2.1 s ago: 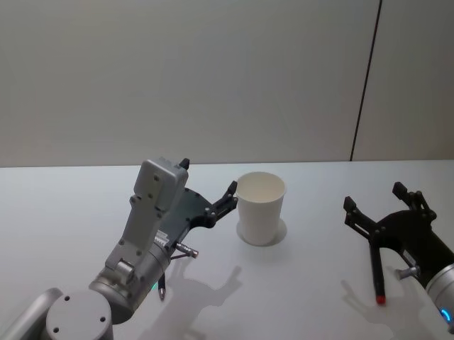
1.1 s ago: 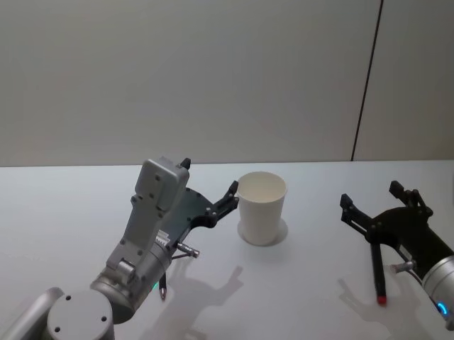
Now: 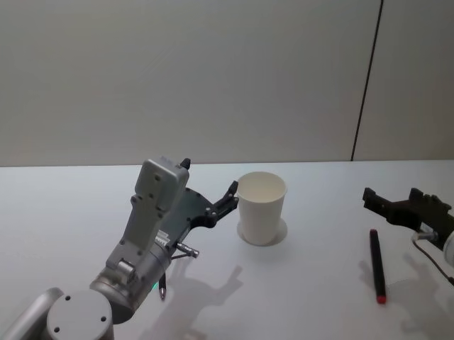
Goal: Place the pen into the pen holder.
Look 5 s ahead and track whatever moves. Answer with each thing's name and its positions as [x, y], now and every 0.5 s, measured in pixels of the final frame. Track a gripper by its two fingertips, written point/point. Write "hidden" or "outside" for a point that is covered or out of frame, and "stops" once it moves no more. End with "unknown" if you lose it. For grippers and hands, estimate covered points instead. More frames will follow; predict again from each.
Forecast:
right gripper: [367, 192]/[414, 191] [361, 202]/[407, 205] [353, 220]/[397, 225] [357, 229]/[399, 232] [362, 229]/[404, 230] [361, 226]/[403, 226] [353, 231]/[394, 229] [349, 232]/[390, 230] [346, 232]/[387, 230] [343, 236]/[384, 234] [348, 237]/[378, 235]

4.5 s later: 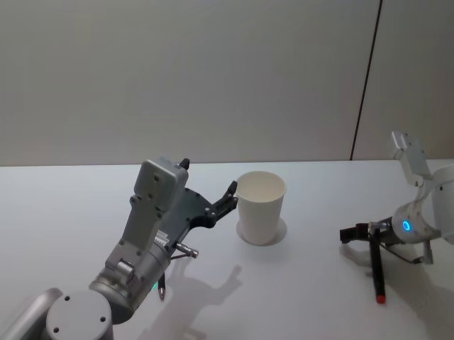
black marker with red ends: [377, 266] [377, 267] [378, 268] [378, 264] [380, 242] [378, 216] [370, 187] [361, 160] [342, 137] [317, 115] [292, 107]
right gripper: [343, 236]/[384, 234] [349, 237]/[377, 235] [358, 237]/[368, 236] [359, 234]/[369, 232] [361, 213]/[371, 212] [360, 189]/[370, 187] [353, 158]/[363, 156] [344, 132]/[355, 128] [326, 109]/[338, 104] [302, 88]/[316, 82] [280, 82]/[294, 74]

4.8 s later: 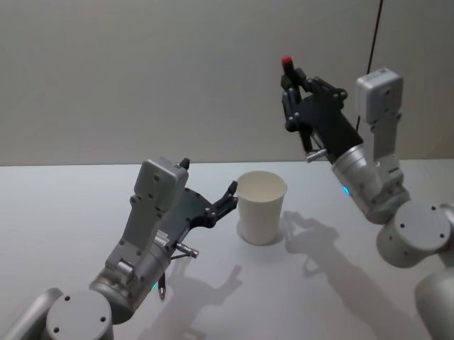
black marker with red ends: [298, 106] [281, 110] [273, 126] [266, 139] [259, 158] [254, 180] [250, 197] stops
right gripper: [285, 80]/[299, 72] [271, 86]/[285, 79] [263, 101]/[277, 95] [256, 115]/[270, 108] [249, 124]/[264, 118] [242, 130]/[269, 120] [243, 134]/[282, 121] [268, 137]/[309, 124] [292, 139]/[336, 127] [324, 159]/[370, 149] [351, 185]/[399, 176]

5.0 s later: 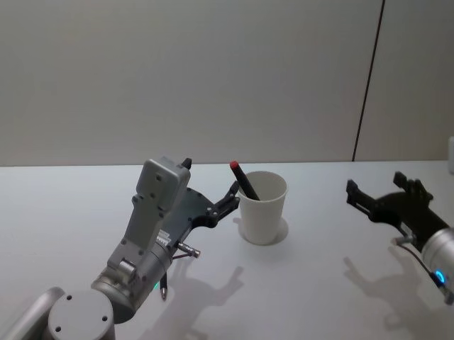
left gripper: [189, 161]/[237, 183] [186, 161]/[234, 183] [185, 161]/[233, 184] [177, 168]/[226, 190] [155, 178]/[204, 198] [139, 188]/[186, 206] [136, 203]/[183, 220] [133, 220]/[179, 233] [130, 236]/[176, 247] [129, 249]/[175, 258] [131, 253]/[177, 263]
right gripper: [350, 184]/[398, 175] [365, 203]/[412, 196] [369, 210]/[417, 203] stops

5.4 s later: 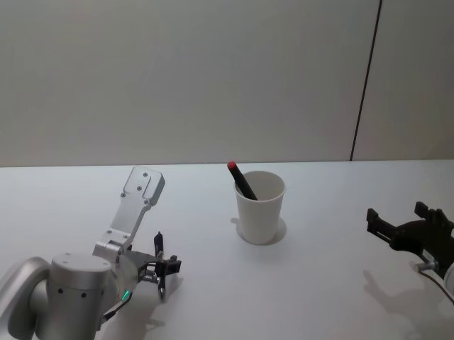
black and silver ballpoint pen: [160, 266] [160, 266] [160, 266] [157, 265] [155, 265] [152, 265] [150, 235] [149, 200] [173, 179] [197, 157] [228, 151]
left gripper: [129, 248]/[175, 259] [126, 249]/[173, 257] [129, 254]/[176, 262] [139, 257]/[168, 262] [148, 261]/[160, 263] [146, 261]/[157, 263] [142, 234]/[153, 236] [140, 203]/[150, 206] [162, 184]/[172, 189] [185, 165]/[194, 171] [214, 159]/[223, 167]

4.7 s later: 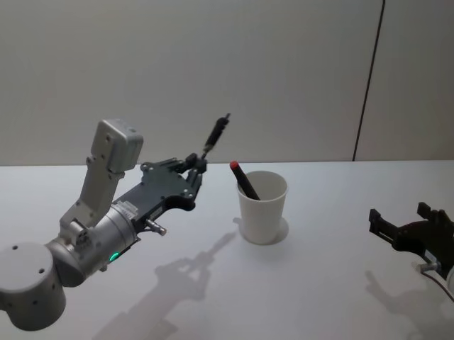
black and silver ballpoint pen: [207, 149] [243, 153] [274, 160] [291, 166] [300, 170] [309, 174] [313, 176] stops
left gripper: [194, 157]/[203, 164] [228, 161]/[236, 169] [259, 166]/[266, 175] [276, 170]/[283, 180] [285, 173]/[292, 183] [294, 176]/[301, 186] [298, 177]/[305, 188] stops
right gripper: [373, 212]/[422, 206] [373, 212]/[422, 206] [372, 212]/[420, 206] [371, 212]/[419, 205] [371, 212]/[419, 205] [370, 212]/[419, 205] [367, 210]/[414, 203] [367, 207]/[409, 200] [377, 205]/[409, 199] [392, 205]/[411, 199] [383, 201]/[397, 195]

